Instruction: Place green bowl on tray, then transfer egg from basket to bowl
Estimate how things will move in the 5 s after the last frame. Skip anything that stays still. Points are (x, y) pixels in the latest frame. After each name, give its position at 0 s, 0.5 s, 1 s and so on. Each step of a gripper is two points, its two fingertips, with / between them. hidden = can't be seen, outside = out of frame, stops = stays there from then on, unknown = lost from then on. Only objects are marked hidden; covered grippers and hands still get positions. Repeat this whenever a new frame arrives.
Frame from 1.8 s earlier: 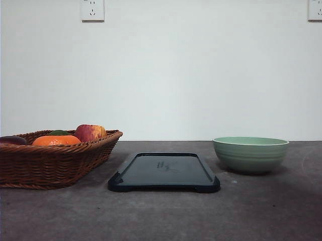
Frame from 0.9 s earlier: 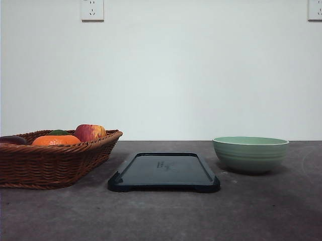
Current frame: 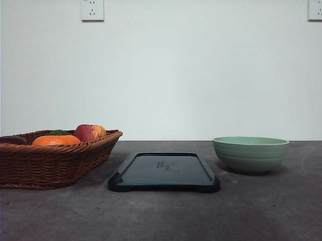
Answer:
green bowl: (251, 155) (251, 155) (251, 155) (251, 155) (251, 155) (256, 153) (228, 103) (173, 97) (157, 130) (159, 148) (158, 151)
robot's left gripper: outside outside outside/(2, 70) outside/(2, 70) outside/(3, 69) outside/(5, 67) stops
robot's right gripper: outside (308, 87)/(311, 88) (299, 86)/(321, 93) (278, 95)/(298, 101) (274, 135)/(291, 139) (285, 150)/(285, 150) (256, 92)/(256, 92) (186, 91)/(186, 91) (182, 137)/(182, 137) (185, 149)/(186, 149) (184, 135)/(194, 137)

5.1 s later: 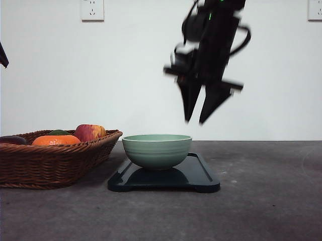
robot's left gripper: outside/(5, 67) outside/(4, 68) outside/(6, 67) (13, 71)/(30, 63) (43, 98)/(59, 94) (45, 141)/(66, 138) (45, 152)/(66, 149) (47, 153)/(67, 151) (50, 156)/(63, 155) (48, 154)/(58, 153) (58, 117)/(68, 116)
robot's right gripper: (186, 125)/(195, 126) (184, 74)/(194, 76) (223, 73)/(233, 75) (248, 84)/(258, 86) (247, 84)/(258, 86) (247, 84)/(257, 85) (246, 82)/(256, 83) (244, 80)/(254, 82) stops

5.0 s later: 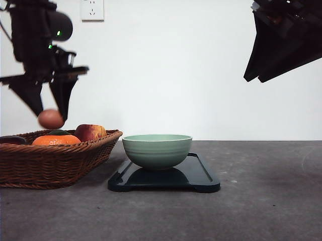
brown egg: (51, 119) (115, 84) (144, 79) (156, 112) (158, 140) (156, 147) hidden hidden hidden hidden hidden
robot's left gripper: (49, 135)/(59, 134) (101, 90)/(109, 87) (151, 76)/(159, 73) (156, 103)/(165, 101) (163, 139)/(170, 138) (160, 152)/(167, 152) (158, 154)/(166, 155) (159, 156)/(166, 157) (154, 159)/(167, 160) (157, 124)/(172, 123) (162, 76)/(177, 71)

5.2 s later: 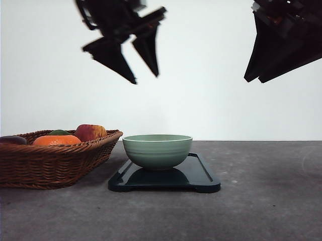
robot's left gripper: (142, 81)/(157, 76) (75, 89)/(91, 83) (27, 88)/(44, 81) (33, 86)/(33, 86) (2, 69)/(2, 69) outside outside outside stops
robot's right gripper: (244, 80)/(254, 82) (244, 80)/(254, 82) (248, 85)/(257, 86) (247, 81)/(248, 81) (246, 79)/(246, 79) (246, 79)/(246, 79) (245, 79)/(246, 79) (245, 79)/(246, 79) outside outside outside

